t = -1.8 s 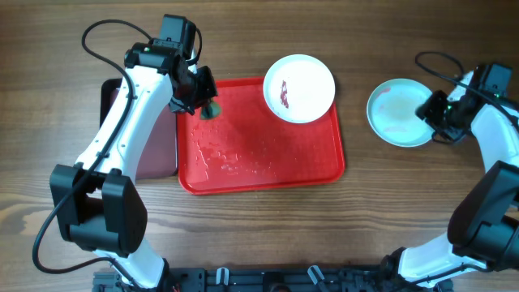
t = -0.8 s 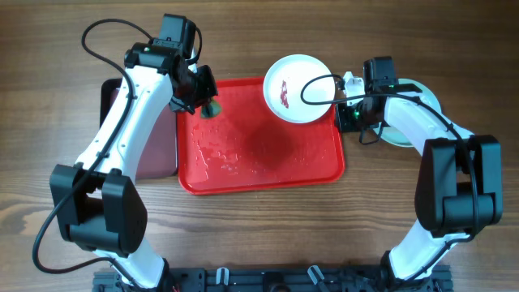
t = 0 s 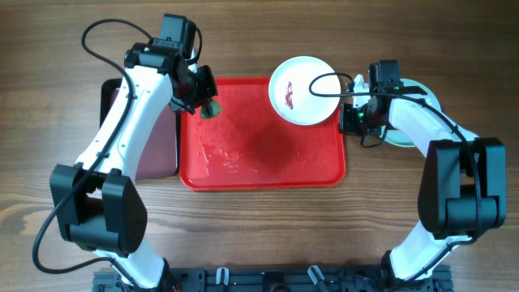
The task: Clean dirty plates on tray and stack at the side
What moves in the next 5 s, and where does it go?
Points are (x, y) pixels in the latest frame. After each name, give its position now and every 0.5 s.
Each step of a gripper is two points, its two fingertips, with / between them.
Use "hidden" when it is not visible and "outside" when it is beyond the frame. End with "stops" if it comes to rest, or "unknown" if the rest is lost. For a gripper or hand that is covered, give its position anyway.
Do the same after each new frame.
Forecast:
white plate: (305, 91) (308, 92) (305, 102) (302, 112) (299, 122) (304, 122) (306, 122) (305, 122) (292, 118) (281, 119) (266, 128)
green sponge: (210, 109) (210, 109) (210, 109) (210, 109) (210, 109) (210, 109) (210, 109) (210, 109) (210, 109) (210, 109) (227, 108)
robot's left gripper: (207, 99)/(207, 99) (207, 99)/(207, 99) (207, 99)/(207, 99) (207, 99)/(207, 99) (207, 99)/(207, 99) (207, 99)/(207, 99) (207, 99)/(207, 99) (207, 99)/(207, 99) (207, 99)/(207, 99) (208, 99)/(208, 99) (226, 97)/(226, 97)
robot's right gripper: (341, 129)/(341, 129) (331, 115)/(341, 117) (299, 116)/(310, 115) (280, 138)/(290, 135) (279, 125)/(292, 122) (321, 121)/(335, 123) (330, 118)/(342, 119) (330, 139)/(341, 140) (315, 139)/(324, 139) (301, 124)/(317, 124) (299, 125)/(299, 125)

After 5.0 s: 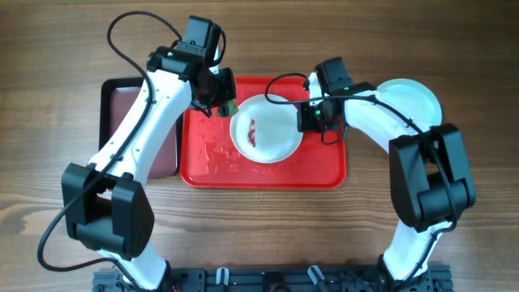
white plate: (266, 128) (257, 130) (248, 131) (245, 130) (246, 128) (246, 128) (242, 133) (244, 133) (245, 128) stops
green sponge: (227, 108) (235, 123) (243, 138) (247, 142) (250, 138) (252, 133) (231, 139) (250, 144) (246, 133) (237, 127) (232, 134)
robot's left gripper: (226, 97)/(226, 97) (225, 119)/(225, 119) (225, 133)/(225, 133) (242, 135)/(242, 135) (227, 127)/(227, 127) (257, 125)/(257, 125) (219, 134)/(219, 134) (251, 143)/(252, 143) (258, 135)/(258, 135) (223, 119)/(223, 119) (257, 149)/(257, 149)
robot's right gripper: (299, 125)/(299, 125) (278, 125)/(278, 125) (276, 128)/(276, 128) (276, 127)/(276, 127) (277, 127)/(277, 127) (278, 129)/(279, 130) (275, 132)/(275, 132) (277, 132)/(277, 132) stops

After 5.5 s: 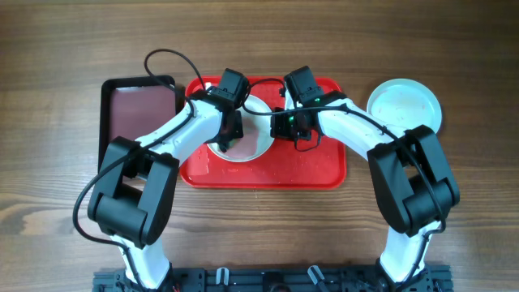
white plate: (240, 128) (241, 128) (247, 126) (269, 117) (291, 108) (301, 100) (298, 101) (293, 106) (326, 109) (384, 111) (404, 111)
green sponge: (227, 140) (217, 125) (208, 112) (207, 113) (205, 113) (204, 114) (204, 114) (204, 114) (204, 114) (203, 116) (181, 127)
robot's left gripper: (220, 133)/(221, 133) (219, 112)/(219, 112) (202, 103)/(202, 103) (202, 104)/(202, 104) (202, 104)/(202, 104) (202, 104)/(202, 104) (202, 104)/(202, 104) (202, 104)/(202, 104) (202, 104)/(202, 104) (203, 104)/(203, 104) (156, 110)/(156, 110)
robot's right gripper: (274, 132)/(274, 133) (275, 131)/(276, 131) (272, 126)/(279, 127) (283, 132)/(284, 132) (329, 110)/(329, 110) (322, 102)/(322, 102) (318, 104)/(319, 104) (310, 113)/(310, 113) (407, 118)/(408, 119) (429, 127)/(436, 136) (364, 111)/(380, 121)

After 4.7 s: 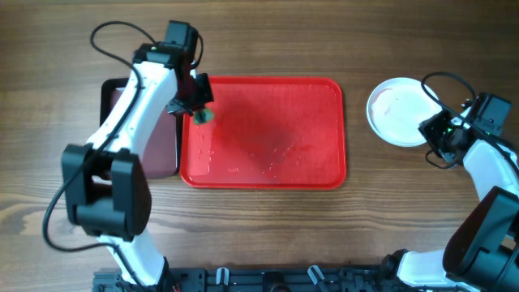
green sponge: (203, 116) (171, 133) (143, 147) (144, 148) (145, 148) (145, 148) (144, 148) hidden hidden hidden hidden
robot's left gripper: (200, 106)/(200, 106) (146, 116)/(147, 116) (134, 134)/(170, 124) (150, 144)/(182, 137) (142, 139)/(176, 134) (143, 143)/(176, 140) (133, 142)/(168, 140) (150, 117)/(193, 116) (156, 116)/(198, 116) stops
robot's right gripper: (420, 124)/(429, 135) (331, 120)/(351, 125) (323, 123)/(345, 127) (323, 124)/(346, 128) (323, 124)/(346, 128) (323, 125)/(346, 128) (324, 126)/(347, 129) (327, 120)/(352, 123) (355, 125)/(400, 121) (371, 112)/(419, 109) (359, 149)/(400, 141)

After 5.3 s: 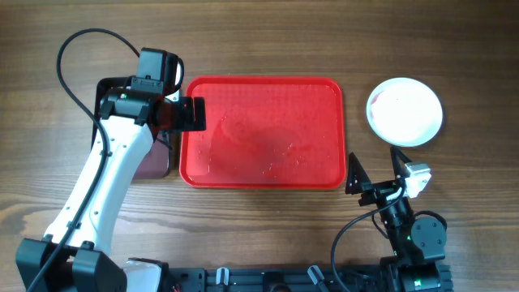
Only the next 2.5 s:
robot's left gripper: (156, 117)/(199, 116) (156, 117)/(199, 116) (138, 107)/(186, 105) (98, 127)/(156, 126) (106, 140)/(156, 135) (127, 152)/(170, 149)

